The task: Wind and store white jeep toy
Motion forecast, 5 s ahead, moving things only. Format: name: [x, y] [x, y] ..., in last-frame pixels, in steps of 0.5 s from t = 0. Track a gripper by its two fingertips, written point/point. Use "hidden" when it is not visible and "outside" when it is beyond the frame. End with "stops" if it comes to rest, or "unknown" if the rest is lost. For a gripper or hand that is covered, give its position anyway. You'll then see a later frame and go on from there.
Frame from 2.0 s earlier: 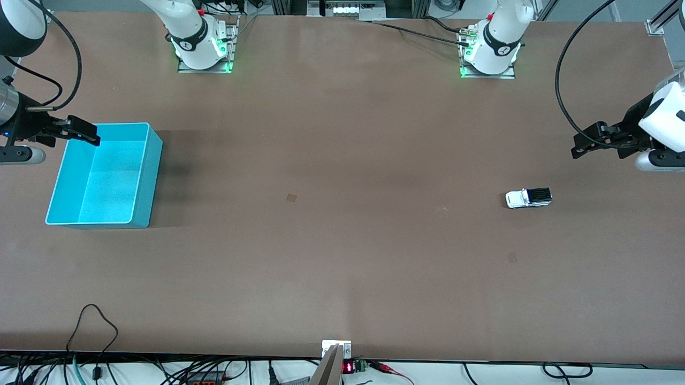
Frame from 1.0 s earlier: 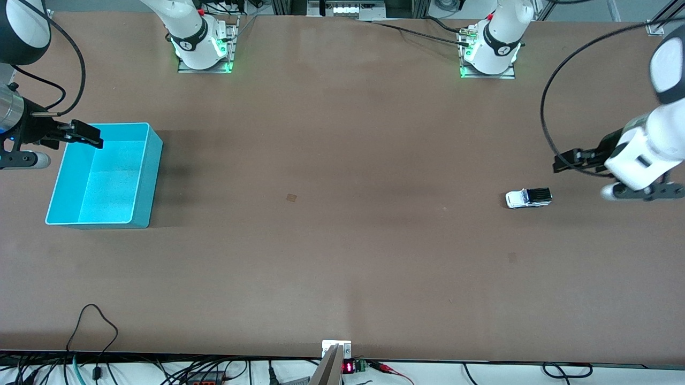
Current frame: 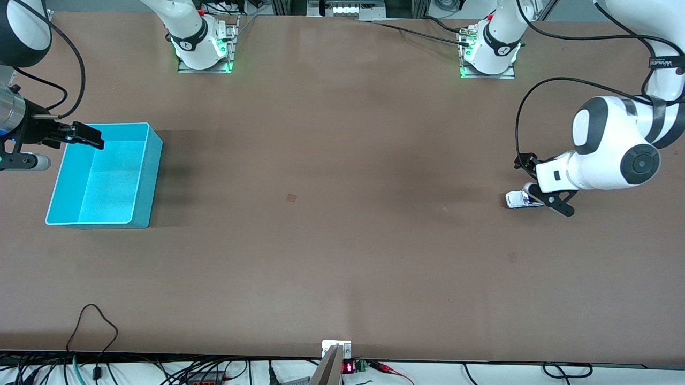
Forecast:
white toy jeep: [529, 198] [529, 198] [529, 198] [529, 198] [529, 198] [529, 198] [528, 199] [524, 198] [519, 197] stops
robot's left gripper: [517, 166]/[543, 182] [532, 174]/[551, 199] [538, 176]/[547, 204] [532, 179]/[538, 206] [532, 181]/[537, 208] [530, 182]/[534, 207] [530, 190]/[532, 205] [523, 190]/[524, 205] [517, 190]/[517, 204] stops

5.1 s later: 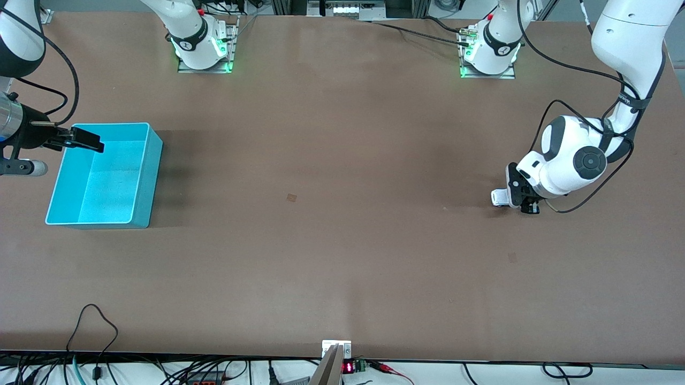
white toy jeep: [514, 197] [516, 197] [520, 197] [526, 197] [538, 198] [553, 198] [565, 199] [577, 199] [583, 199] [561, 199] [539, 199]
robot's left gripper: [515, 190]/[517, 204] [518, 190]/[519, 204] [522, 190]/[524, 204] [527, 190]/[528, 204] [539, 191]/[540, 205] [555, 191]/[557, 206] [567, 192]/[569, 206] [579, 192]/[581, 206] [585, 192]/[588, 207] [583, 195]/[586, 219] [587, 191]/[592, 220]

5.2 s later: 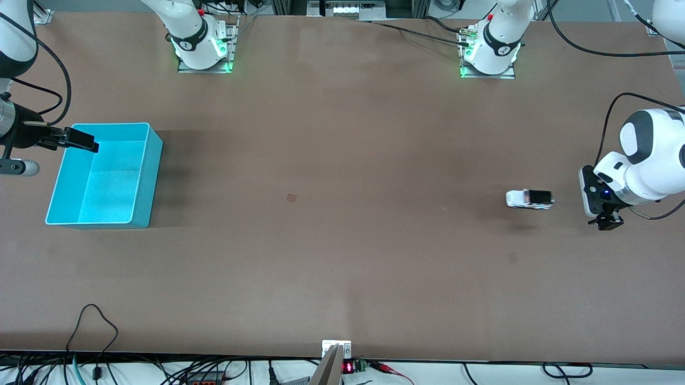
white toy jeep: [530, 199] [459, 194] [388, 189] [315, 184] [243, 179] [194, 175] [177, 173] stops
robot's left gripper: [585, 192]/[591, 221] [560, 200]/[567, 231] [542, 207]/[553, 239] [524, 214]/[550, 242] [540, 223]/[576, 242] [555, 199]/[593, 203] [572, 170]/[612, 170] [579, 162]/[620, 162] [576, 159]/[617, 160] stops
robot's right gripper: [58, 146]/[95, 148] [58, 146]/[95, 148] [58, 146]/[95, 148] [58, 146]/[95, 148] [58, 146]/[95, 148] [58, 146]/[96, 148] [70, 150]/[105, 151] [92, 155]/[126, 152] [127, 163]/[157, 151] [149, 170]/[171, 147] [155, 182]/[167, 155]

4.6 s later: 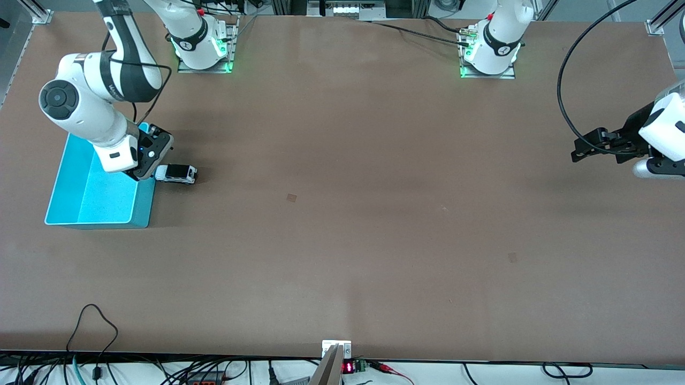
white toy jeep: [177, 173] [177, 173] [177, 173] [177, 173] [178, 174] [180, 177] [183, 179] [172, 179] [113, 174] [108, 168] [113, 168]
robot's right gripper: [150, 174]/[168, 149] [162, 184]/[172, 157] [171, 185]/[178, 159] [177, 188]/[183, 162] [180, 188]/[185, 165] [180, 186]/[184, 172] [192, 190]/[200, 177] [167, 190]/[181, 177] [97, 187]/[117, 180] [98, 178]/[117, 176] [101, 178]/[117, 178]

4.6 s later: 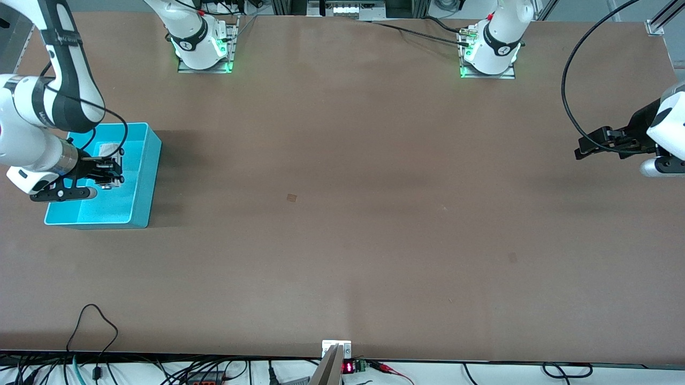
white toy jeep: [109, 167] [114, 169] [118, 170] [120, 171] stops
robot's right gripper: [99, 177]/[117, 176] [102, 178]/[118, 178] [110, 180]/[125, 181] [112, 180]/[127, 181] [113, 180]/[128, 181] [114, 180]/[129, 181] [111, 180]/[131, 181] [102, 181]/[130, 182] [83, 174]/[113, 176] [53, 163]/[89, 163] [18, 134]/[61, 133]

